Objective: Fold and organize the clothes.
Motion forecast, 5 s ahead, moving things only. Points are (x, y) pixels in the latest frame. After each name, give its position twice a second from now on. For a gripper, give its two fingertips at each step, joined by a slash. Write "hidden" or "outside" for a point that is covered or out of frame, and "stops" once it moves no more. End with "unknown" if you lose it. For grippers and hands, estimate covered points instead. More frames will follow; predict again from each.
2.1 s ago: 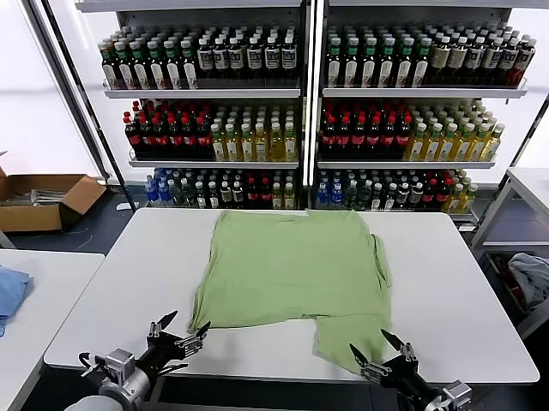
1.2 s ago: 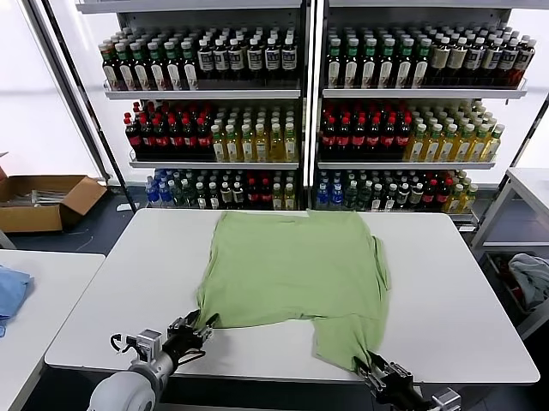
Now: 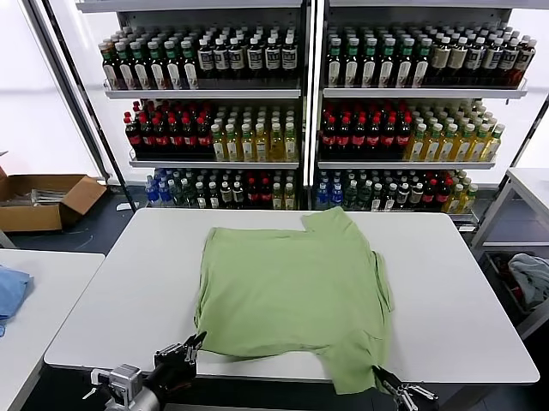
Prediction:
light green shirt: (298, 295) (298, 283) (296, 267) (295, 267) (295, 266) (294, 269) (291, 286) (290, 308) stops
robot's left gripper: (205, 331)/(207, 331) (211, 302)/(212, 302) (211, 270)/(213, 270) (193, 267)/(210, 268) (199, 289)/(221, 291) (209, 298)/(214, 299) (200, 317)/(202, 318) (184, 335)/(197, 338) (171, 306)/(202, 314) (182, 270)/(210, 276) (191, 259)/(217, 263)
robot's right gripper: (373, 352)/(372, 353) (364, 287)/(363, 287) (366, 261)/(360, 262) (387, 283)/(364, 288) (380, 304)/(364, 308) (371, 314)/(368, 315) (376, 343)/(373, 344) (403, 334)/(382, 340) (408, 280)/(377, 288) (379, 247)/(353, 253) (357, 237)/(334, 242)

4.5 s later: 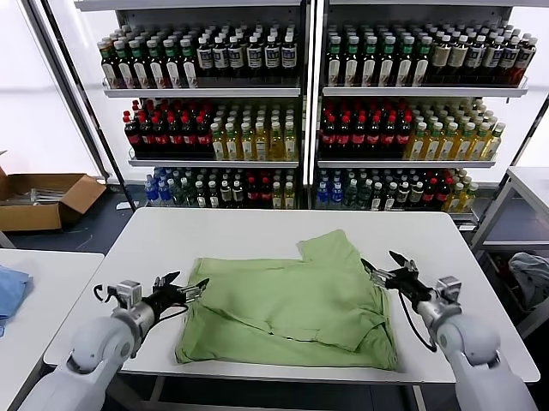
light green shirt: (290, 309) (290, 309) (290, 310) (290, 310) (290, 307) (288, 306) (289, 318) (290, 330) (290, 330) (290, 330) (284, 329)
robot's left gripper: (182, 270)/(210, 276) (191, 259)/(217, 263) (200, 262)/(223, 266) (212, 267)/(220, 269) (210, 262)/(212, 262) (203, 254)/(205, 254) (198, 289)/(200, 290) (179, 312)/(194, 315) (168, 317)/(202, 318) (183, 328)/(207, 329) (193, 327)/(197, 327)
robot's right gripper: (379, 247)/(353, 253) (357, 237)/(334, 242) (341, 243)/(325, 246) (334, 244)/(331, 244) (337, 234)/(335, 234) (355, 242)/(354, 242) (366, 289)/(364, 289) (408, 298)/(391, 300) (435, 302)/(403, 305) (430, 301)/(399, 305) (423, 300)/(392, 303)

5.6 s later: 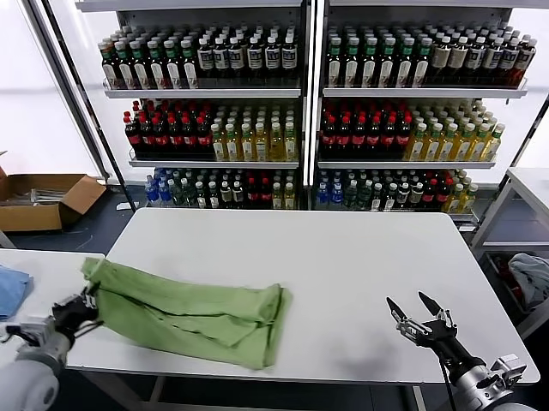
light green shirt: (190, 316) (197, 318) (203, 320) (208, 322) (208, 322) (209, 322) (212, 323) (171, 303) (140, 286) (136, 278) (219, 284)
robot's left gripper: (98, 281)/(101, 281) (143, 254)/(145, 255) (220, 294)/(223, 295) (242, 309)/(262, 314) (172, 284)/(202, 284) (161, 303)/(189, 302) (176, 308)/(188, 307) (159, 282)/(162, 281) (49, 261)/(52, 260) (149, 256)/(152, 255) (254, 267)/(256, 267)
robot's right gripper: (416, 296)/(385, 300) (416, 299)/(385, 304) (412, 300)/(381, 305) (415, 300)/(384, 304) (416, 304)/(385, 308) (421, 301)/(389, 305) (419, 298)/(387, 302) (414, 295)/(382, 299) (407, 295)/(376, 299) (421, 301)/(389, 305) (433, 306)/(400, 309)

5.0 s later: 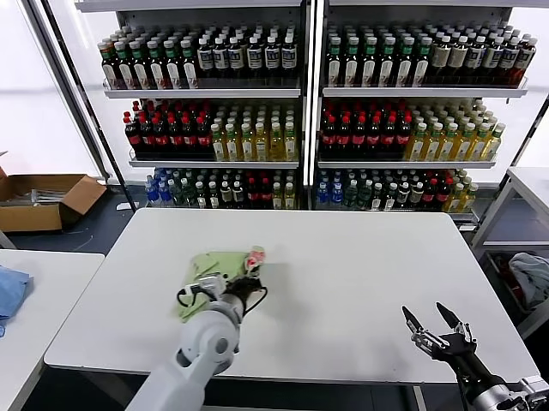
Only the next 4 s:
light green shirt: (219, 284) (260, 278) (276, 284) (272, 285) (288, 287) (326, 290) stops
robot's left gripper: (254, 267)/(256, 267) (295, 256)/(303, 254) (245, 239)/(269, 232) (200, 235)/(228, 225) (187, 233)/(215, 222) (190, 235)/(218, 224) (173, 231)/(204, 223) (141, 240)/(177, 238) (141, 258)/(180, 262)
robot's right gripper: (433, 306)/(400, 309) (415, 298)/(384, 298) (353, 283)/(325, 282) (309, 281)/(293, 284) (325, 284)/(323, 284) (375, 279)/(367, 281) (386, 259)/(359, 267) (431, 267)/(395, 274) (455, 289)/(416, 294)

